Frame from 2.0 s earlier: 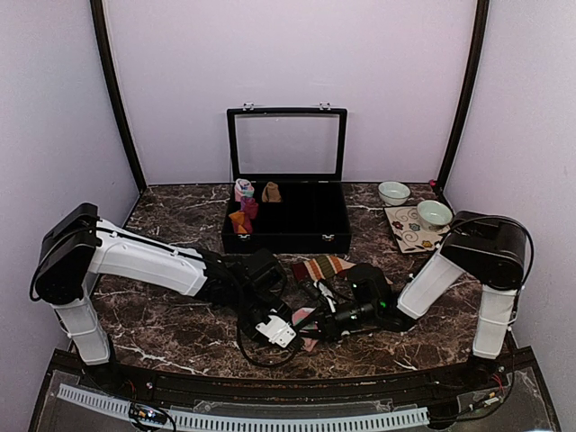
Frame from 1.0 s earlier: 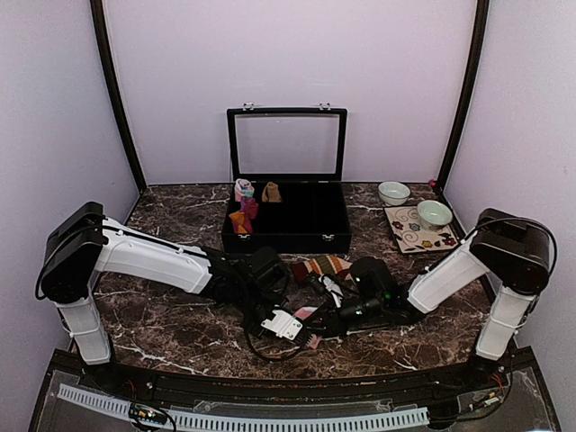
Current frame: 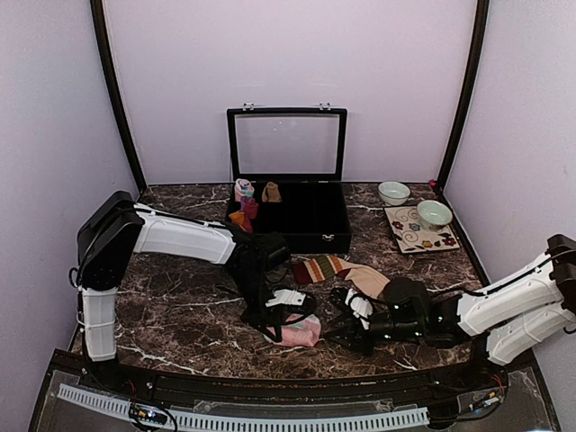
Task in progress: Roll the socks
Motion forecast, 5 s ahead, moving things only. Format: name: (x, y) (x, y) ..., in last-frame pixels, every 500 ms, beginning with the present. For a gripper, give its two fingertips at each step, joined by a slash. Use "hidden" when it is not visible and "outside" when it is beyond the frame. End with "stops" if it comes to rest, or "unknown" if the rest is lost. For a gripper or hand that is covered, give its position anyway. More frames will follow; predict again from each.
left gripper: (275, 341)/(280, 338) (275, 340)/(280, 338) (272, 345)/(277, 343) (272, 347)/(277, 345) (272, 346)/(277, 345) (271, 346)/(277, 344) (271, 346)/(276, 344) (255, 342)/(261, 340) (237, 318)/(242, 315) (240, 300)/(246, 296) (270, 327)/(278, 320)
right gripper: (325, 338)/(323, 334) (292, 346)/(290, 335) (292, 345)/(292, 334) (328, 347)/(330, 334) (319, 352)/(321, 322) (303, 350)/(304, 328) (286, 348)/(286, 334) (280, 346)/(279, 336) (284, 345)/(285, 334) (291, 343)/(293, 332) (299, 340)/(298, 330)

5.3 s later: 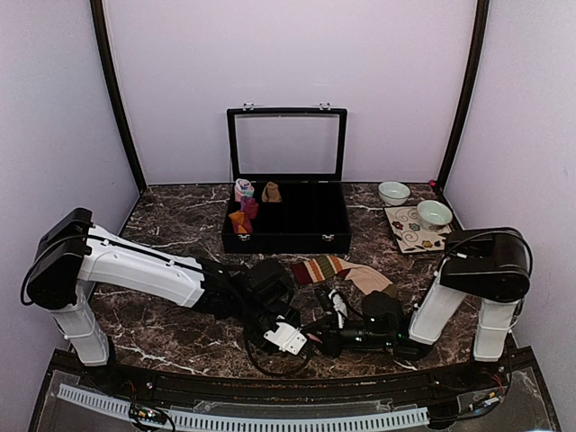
pink and mint sock: (296, 337) (298, 336) (297, 331) (284, 322) (293, 317) (293, 293) (287, 274) (275, 255) (275, 249) (267, 242) (261, 237)
left gripper: (290, 346)/(300, 337) (290, 339)/(298, 333) (282, 329)/(289, 325) (272, 321)/(279, 318) (278, 309)/(285, 305) (281, 285)/(286, 281) (271, 269)/(277, 264) (256, 252)/(262, 247) (249, 233)/(265, 226) (252, 245)/(267, 233) (254, 249)/(262, 237)
right gripper: (304, 337)/(301, 328) (306, 337)/(304, 328) (307, 334)/(306, 327) (317, 335)/(314, 327) (318, 304)/(302, 282) (315, 303)/(295, 274) (282, 276)/(296, 247) (267, 256)/(279, 246) (267, 247)/(273, 241) (259, 239)/(264, 233) (252, 233)/(257, 226)

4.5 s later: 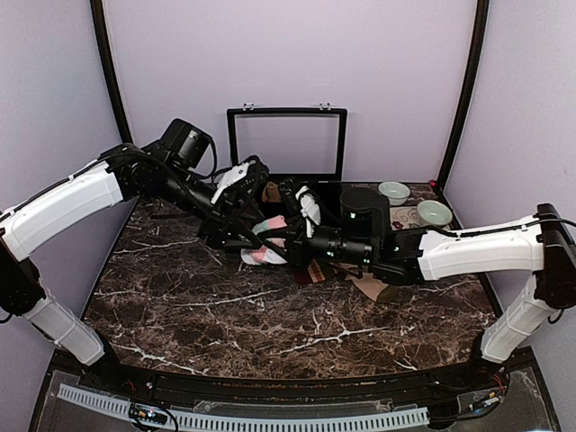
pink and mint sock: (266, 241) (261, 237) (256, 238) (255, 237) (254, 233) (257, 220) (265, 197) (269, 200) (271, 203) stops
left gripper: (252, 247)/(267, 234) (255, 249)/(262, 238) (251, 250)/(259, 239) (248, 251)/(255, 246) (247, 249)/(253, 244) (231, 233)/(237, 229) (192, 204)/(197, 200) (189, 224)/(194, 220) (187, 233)/(193, 230) (186, 230)/(192, 227) (184, 226)/(190, 222)
right gripper: (258, 239)/(264, 232) (251, 232)/(257, 226) (248, 235)/(253, 228) (246, 230)/(251, 225) (246, 228)/(251, 220) (248, 216)/(253, 209) (257, 196)/(261, 190) (263, 202)/(267, 196) (265, 206)/(268, 201) stops

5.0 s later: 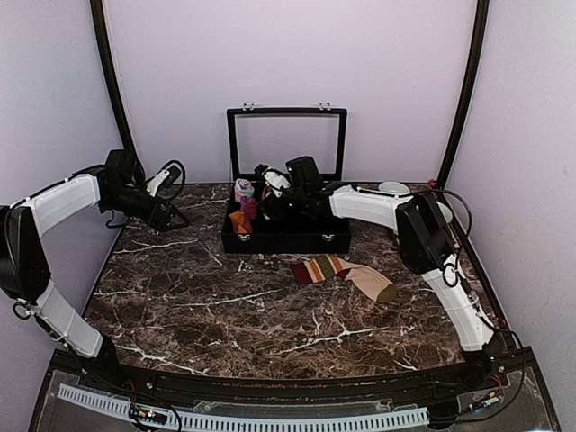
beige striped sock: (347, 274) (347, 274) (347, 274) (347, 274) (347, 274) (347, 274) (347, 274) (347, 274) (347, 274) (311, 242) (272, 208)
left gripper: (184, 226)/(190, 222) (182, 223)/(186, 220) (181, 223)/(185, 219) (180, 222)/(184, 219) (175, 222)/(180, 218) (166, 223)/(172, 218) (154, 230)/(159, 226) (152, 237)/(158, 234) stops
right gripper: (260, 208)/(264, 202) (273, 184)/(274, 177) (272, 191)/(272, 184) (270, 198)/(271, 192) (271, 196)/(271, 188) (290, 198)/(283, 184) (293, 265)/(287, 248) (289, 289)/(283, 273) (295, 286)/(293, 275) (291, 234)/(289, 224) (286, 178)/(285, 169)

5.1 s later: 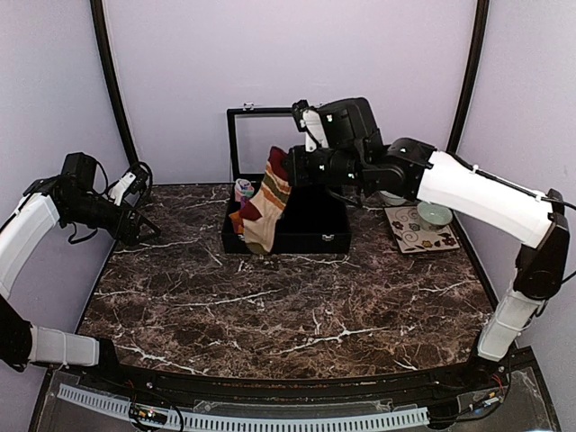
beige striped sock: (266, 203) (315, 155) (281, 222) (281, 272) (280, 296) stops
left gripper: (156, 236)/(161, 232) (156, 236)/(161, 232) (156, 236)/(161, 232) (160, 251)/(165, 247) (178, 285)/(183, 282) (206, 328)/(212, 325) (238, 344)/(246, 338) (256, 350)/(265, 343) (264, 350)/(272, 343) (271, 349)/(280, 342) (272, 345)/(279, 340)
right gripper: (285, 169)/(284, 161) (301, 124)/(300, 116) (279, 230)/(278, 222) (270, 305)/(267, 297) (264, 341)/(261, 334) (264, 345)/(261, 340) (276, 335)/(272, 329) (284, 335)/(280, 329) (289, 344)/(285, 337) (293, 352)/(290, 345) (291, 355)/(288, 348)

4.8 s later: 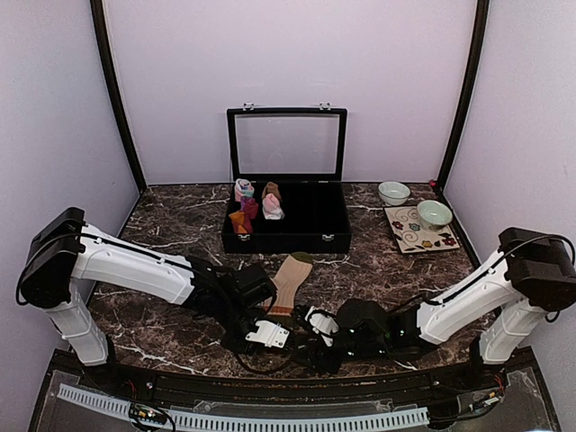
left gripper: (274, 347)/(282, 341) (267, 342)/(273, 338) (266, 345)/(271, 341) (262, 344)/(267, 341) (261, 344)/(266, 341) (239, 341)/(244, 337) (231, 342)/(238, 337) (255, 351)/(262, 343) (257, 349)/(265, 342) stops
right gripper: (294, 359)/(291, 352) (283, 348)/(282, 338) (276, 347)/(276, 338) (274, 346)/(275, 337) (270, 345)/(271, 336) (269, 346)/(270, 338) (269, 347)/(271, 339) (272, 345)/(274, 337) stops

